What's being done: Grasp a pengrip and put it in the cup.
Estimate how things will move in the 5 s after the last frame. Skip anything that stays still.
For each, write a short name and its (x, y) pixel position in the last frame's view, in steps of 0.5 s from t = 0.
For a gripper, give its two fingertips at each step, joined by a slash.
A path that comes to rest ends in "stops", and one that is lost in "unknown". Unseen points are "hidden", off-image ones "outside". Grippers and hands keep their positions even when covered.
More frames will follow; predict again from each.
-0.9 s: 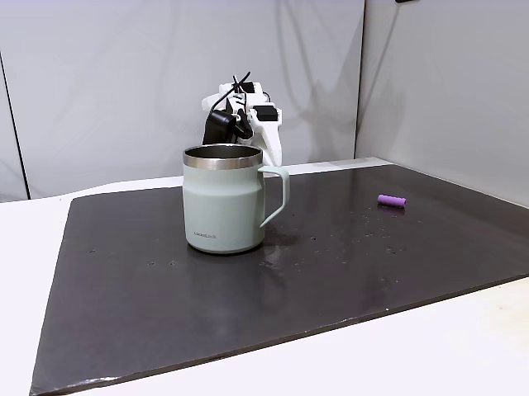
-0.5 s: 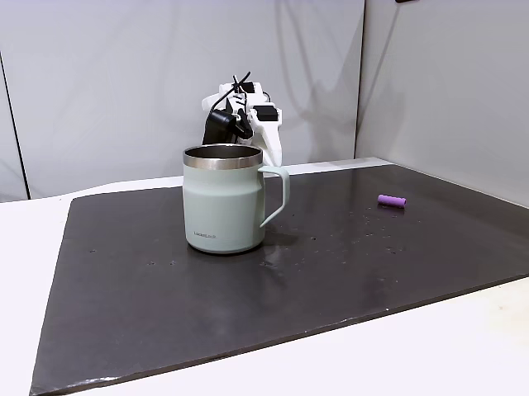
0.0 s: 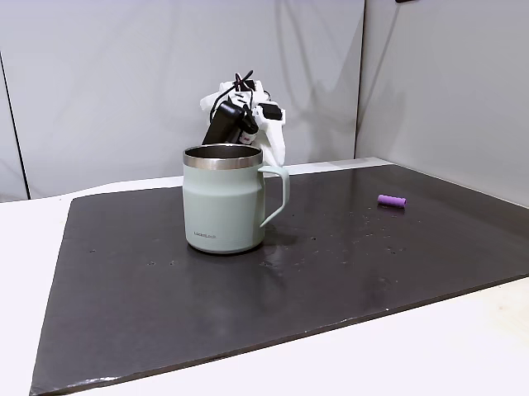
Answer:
purple pen grip: (392, 200) (392, 200) (392, 200) (392, 200) (392, 200) (392, 200) (390, 193) (386, 179) (383, 166) (318, 112) (238, 98)
white robot gripper: (279, 170)/(283, 166) (305, 153)/(308, 151) (332, 170)/(335, 167) (358, 186)/(362, 183) (376, 195)/(379, 192) (388, 197)/(397, 192) (390, 192)/(402, 187) (385, 182)/(395, 177) (380, 171)/(388, 168) (313, 120)/(325, 114) (233, 108)/(246, 103)

